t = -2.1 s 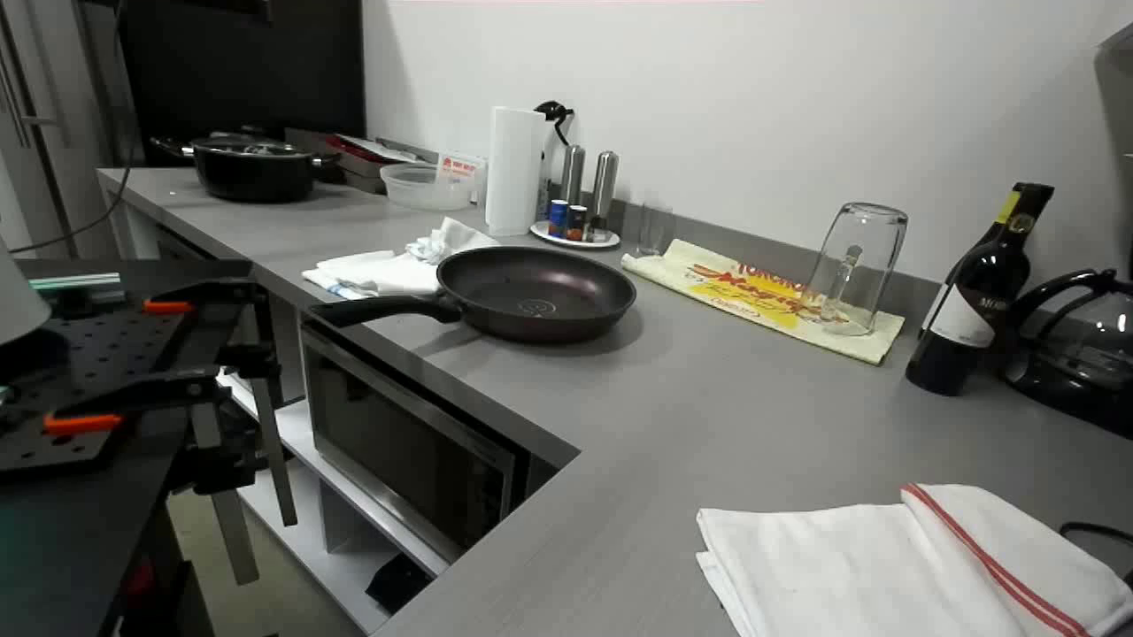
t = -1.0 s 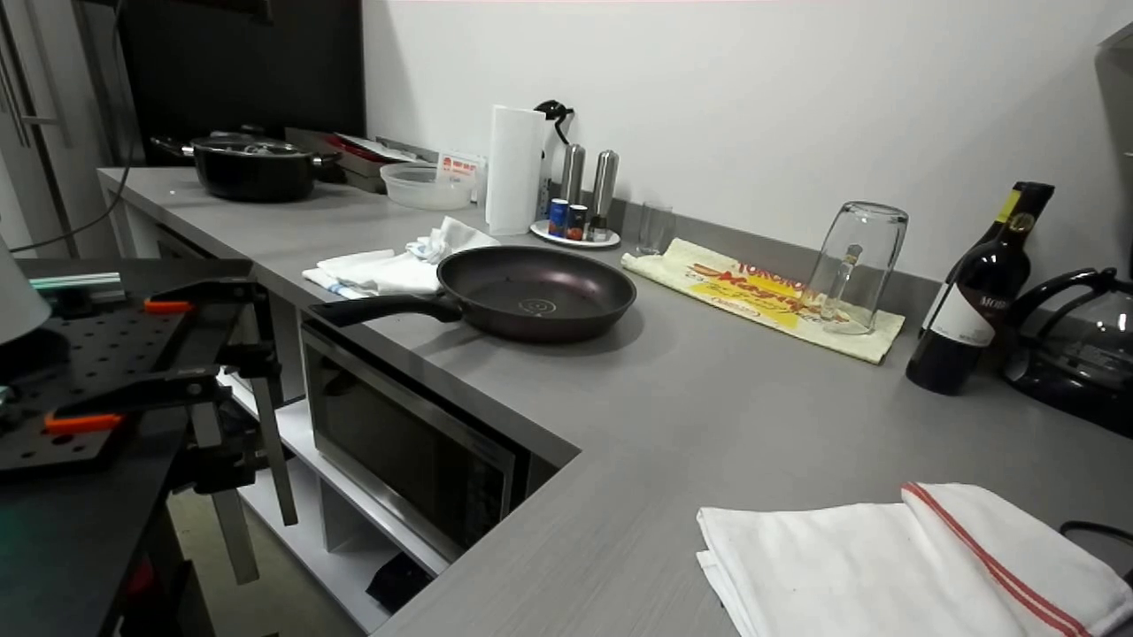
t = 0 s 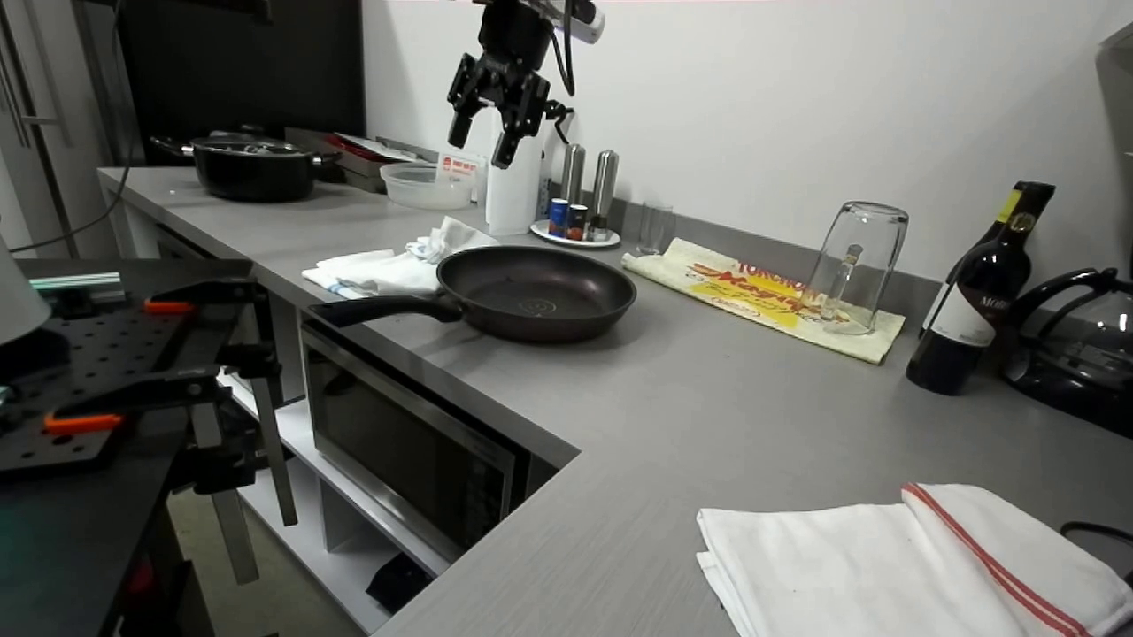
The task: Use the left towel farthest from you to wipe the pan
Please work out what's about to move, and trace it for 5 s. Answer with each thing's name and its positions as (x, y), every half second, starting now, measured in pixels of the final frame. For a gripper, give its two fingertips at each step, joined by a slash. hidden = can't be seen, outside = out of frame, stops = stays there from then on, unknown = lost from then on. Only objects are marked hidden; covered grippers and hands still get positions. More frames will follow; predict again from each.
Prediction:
gripper: (499, 171)/(458, 152) (500, 171)/(463, 148) (480, 148)/(450, 121) (481, 181)/(453, 154) (477, 217)/(451, 191) (457, 244)/(428, 220) (445, 255)/(417, 232) (451, 258)/(424, 236) (461, 267)/(434, 247) (461, 267)/(444, 255) (456, 266)/(452, 263)

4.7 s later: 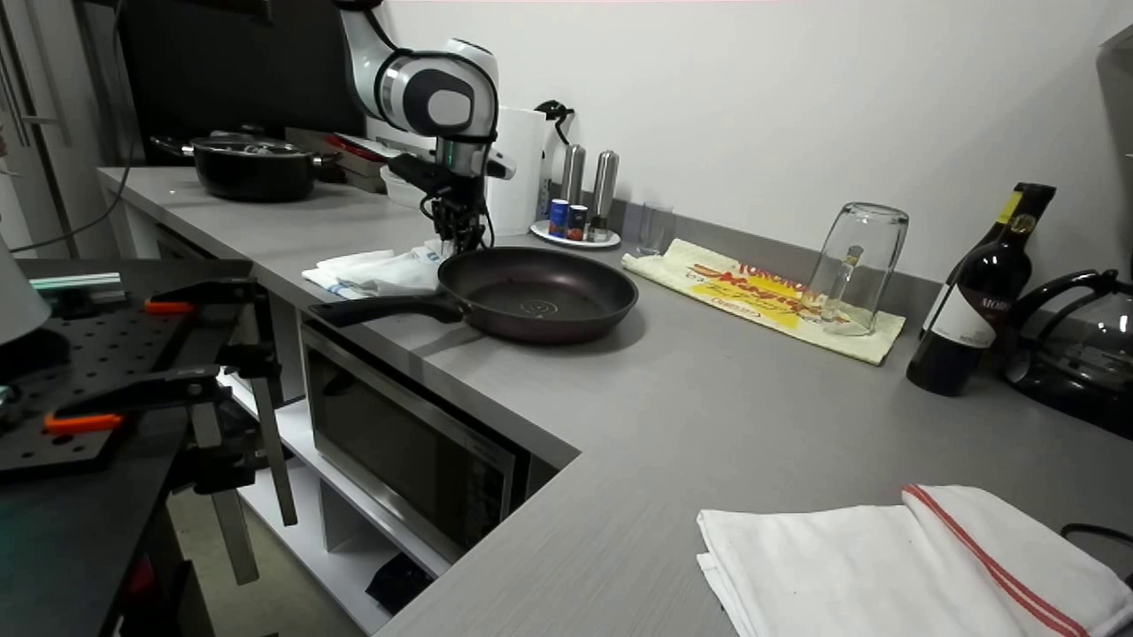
white patterned towel: (457, 250) (458, 246) (487, 217) (581, 209) (620, 242) (611, 267) (602, 294) (592, 304) (578, 300) (565, 305) (563, 306)
gripper: (460, 268)/(447, 260) (455, 261)/(452, 258) (466, 217)/(463, 215) (569, 190)/(565, 189) (611, 229)/(605, 229) (595, 261)/(590, 260) (590, 291)/(585, 290) (570, 308)/(564, 308) (558, 303)/(553, 303) (549, 318)/(544, 318) (555, 326)/(550, 326)

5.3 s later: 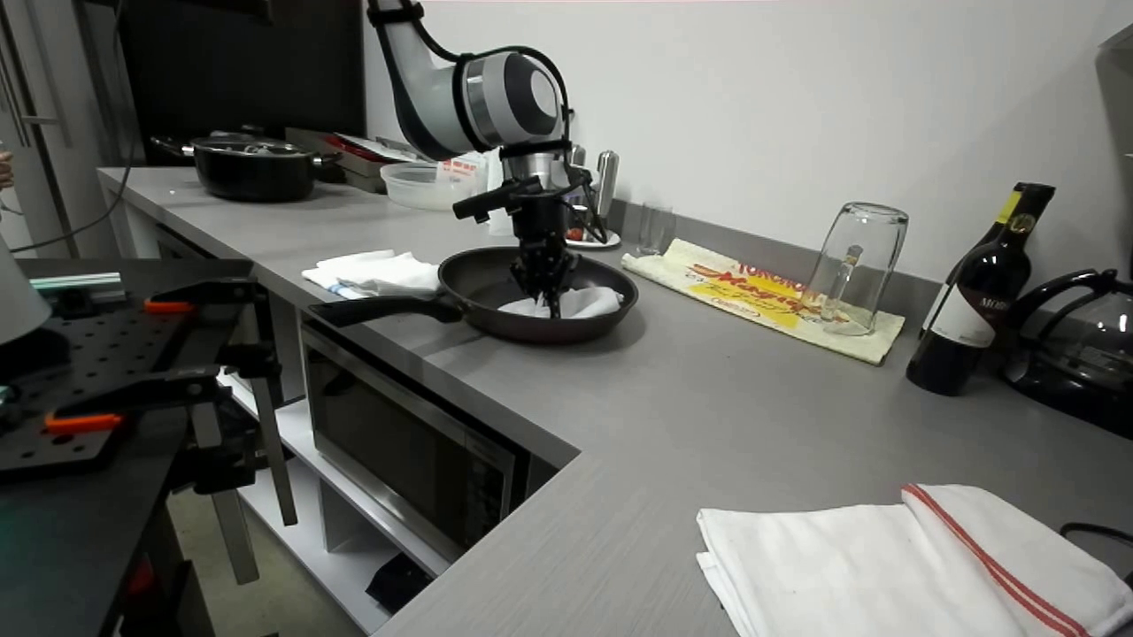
white patterned towel: (561, 306) (544, 297) (522, 285) (504, 275) (486, 263) (478, 248) (451, 225) (448, 229) (455, 242) stops
gripper: (553, 325)/(548, 325) (529, 307)/(525, 306) (507, 291)/(503, 289) (480, 278)/(477, 275) (469, 258)/(466, 255) (467, 234)/(464, 231) (434, 208)/(430, 205) (438, 218)/(434, 216) (458, 243)/(454, 242) (457, 252)/(432, 243) (435, 204)/(393, 190)

